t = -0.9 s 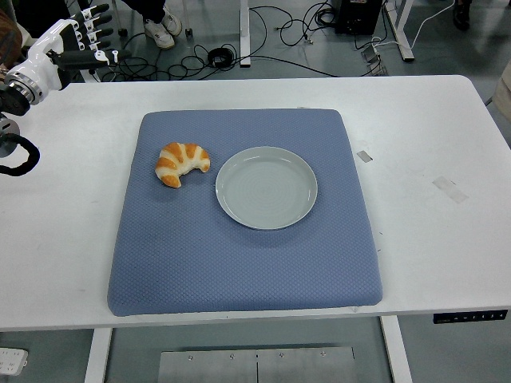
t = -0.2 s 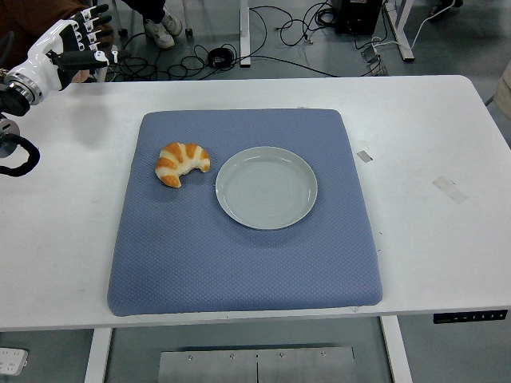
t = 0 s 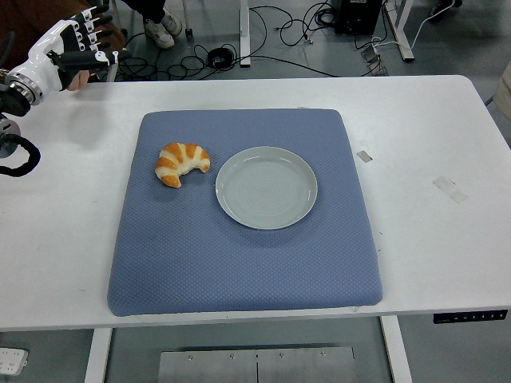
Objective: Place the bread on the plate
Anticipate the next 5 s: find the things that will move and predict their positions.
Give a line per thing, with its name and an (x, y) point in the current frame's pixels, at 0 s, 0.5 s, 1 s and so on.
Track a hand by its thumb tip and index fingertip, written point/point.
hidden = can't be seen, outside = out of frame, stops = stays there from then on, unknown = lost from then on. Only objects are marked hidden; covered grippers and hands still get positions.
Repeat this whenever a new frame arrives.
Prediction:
white and black robot hand: (132, 54)/(109, 7) (139, 67)/(120, 15) (160, 75)/(155, 14) (171, 100)/(178, 40) (173, 115)/(192, 57) (175, 151)/(203, 101) (170, 175)/(198, 128) (180, 176)/(206, 135) (184, 173)/(204, 144) (187, 167)/(202, 149) (191, 162)/(204, 149)

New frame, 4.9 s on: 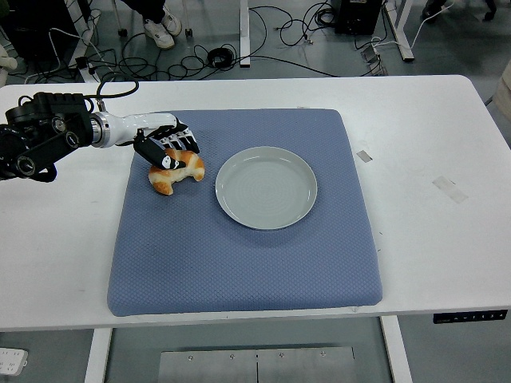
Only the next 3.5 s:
croissant bread: (176, 169) (204, 152) (238, 156) (253, 167) (259, 178) (265, 185) stops
white and black robot hand: (186, 165)/(199, 152) (213, 147)/(227, 134) (248, 151)/(263, 138) (264, 163)/(279, 151) (263, 170)/(279, 155) (260, 173)/(281, 148) (256, 162)/(276, 121) (249, 144)/(266, 93)

